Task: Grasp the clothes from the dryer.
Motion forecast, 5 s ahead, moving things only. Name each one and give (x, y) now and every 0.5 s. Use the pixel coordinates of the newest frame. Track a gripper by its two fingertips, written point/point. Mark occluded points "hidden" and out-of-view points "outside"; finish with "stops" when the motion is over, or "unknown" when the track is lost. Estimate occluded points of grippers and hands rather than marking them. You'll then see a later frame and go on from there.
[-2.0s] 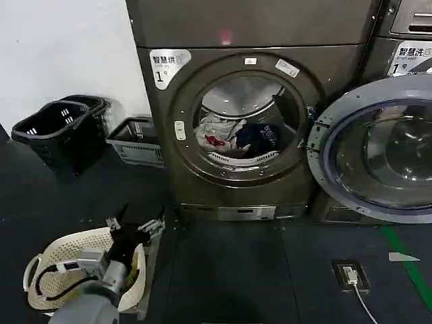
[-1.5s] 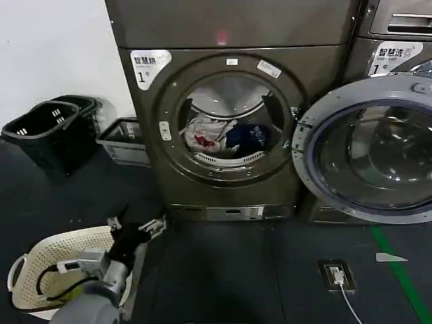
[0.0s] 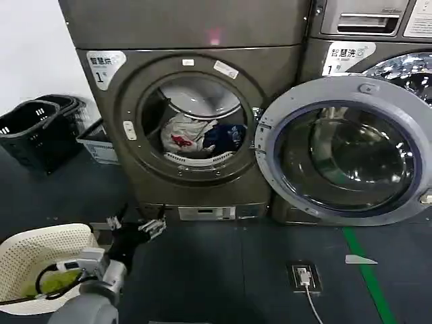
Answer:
white garment with red print: (187, 136) (185, 137) (184, 139) (182, 140) (179, 144) (178, 148) (177, 154) (176, 161) (174, 171) (171, 182) (168, 195)
black two-finger gripper: (127, 203)/(164, 205) (128, 201)/(165, 203) (129, 200)/(166, 202) stops

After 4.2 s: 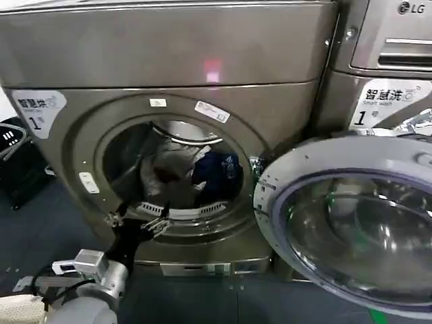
white garment with red print: (172, 175) (169, 186) (167, 201) (166, 206) stops
black two-finger gripper: (131, 198)/(168, 202) (132, 198)/(169, 201) (132, 198)/(169, 201) (141, 194)/(178, 197) (144, 180)/(179, 184) (152, 175)/(185, 179) (160, 176)/(190, 180) (162, 183)/(190, 187) (154, 194)/(180, 199) (152, 199)/(173, 205) (157, 201)/(168, 204)

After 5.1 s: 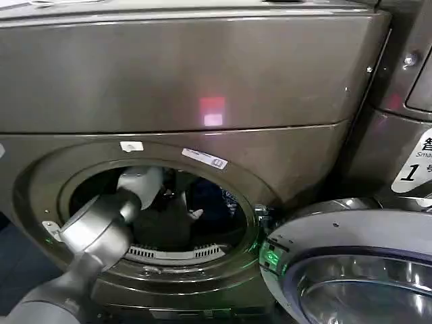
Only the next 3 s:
white garment with red print: (165, 209) (165, 209) (178, 205) (182, 199) (185, 196) (182, 202) (178, 205)
black two-finger gripper: (159, 202)/(167, 204) (160, 199)/(168, 201) (173, 183)/(181, 185) (179, 175)/(186, 177) (181, 168)/(187, 170) (176, 170)/(183, 172) (171, 173)/(178, 175)

